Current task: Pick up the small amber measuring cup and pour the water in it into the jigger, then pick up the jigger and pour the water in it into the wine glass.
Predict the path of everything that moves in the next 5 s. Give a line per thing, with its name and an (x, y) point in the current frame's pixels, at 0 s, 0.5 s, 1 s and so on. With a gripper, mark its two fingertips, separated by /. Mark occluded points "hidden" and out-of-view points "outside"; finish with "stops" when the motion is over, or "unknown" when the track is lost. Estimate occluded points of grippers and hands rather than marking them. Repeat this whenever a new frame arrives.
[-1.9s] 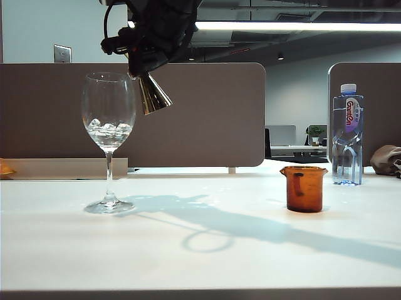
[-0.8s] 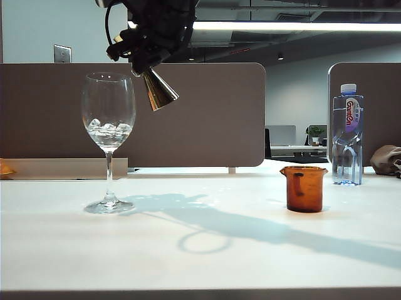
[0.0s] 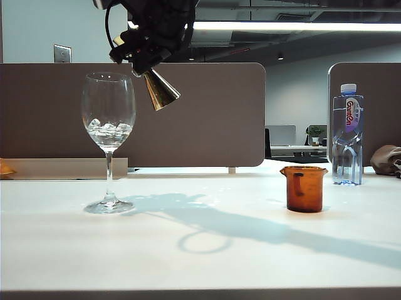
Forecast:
gold metal jigger: (147, 71) (148, 69) (150, 66) (153, 63) (156, 62) (156, 60) (151, 50) (160, 65) (177, 88) (213, 79) (226, 110)
robot's right gripper: (137, 73)/(141, 71) (137, 73)/(141, 70) (140, 71)/(143, 67) (143, 72)/(144, 67) (148, 72)/(148, 67) (151, 71)/(150, 65) (142, 58)/(142, 52) (152, 70)/(156, 66) (166, 87)/(171, 87) (202, 76)/(208, 77) (215, 106)/(221, 107)

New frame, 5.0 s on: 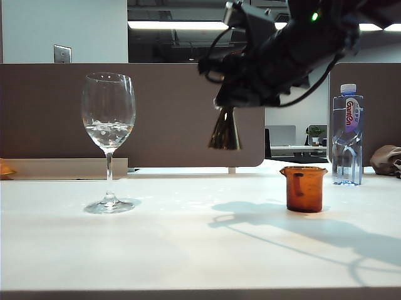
gold metal jigger: (227, 108) (216, 144) (213, 164) (213, 167) (212, 168) (215, 169) stops
robot's right gripper: (215, 105)/(221, 106) (205, 144)/(211, 145) (204, 159)/(210, 160) (204, 160)/(210, 160) (203, 164)/(209, 164) (201, 180)/(223, 180) (197, 180)/(228, 180) (192, 169)/(227, 170) (190, 163)/(237, 165) (197, 149)/(248, 149) (254, 86)/(278, 88)

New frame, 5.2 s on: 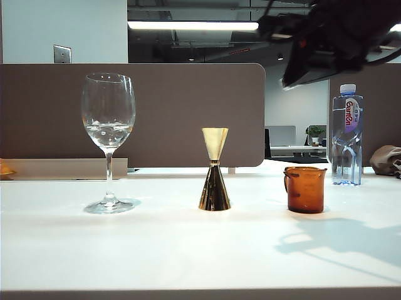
robot's right gripper: (281, 84)/(285, 84) (367, 78)/(369, 78) outside outside outside outside outside outside outside outside outside

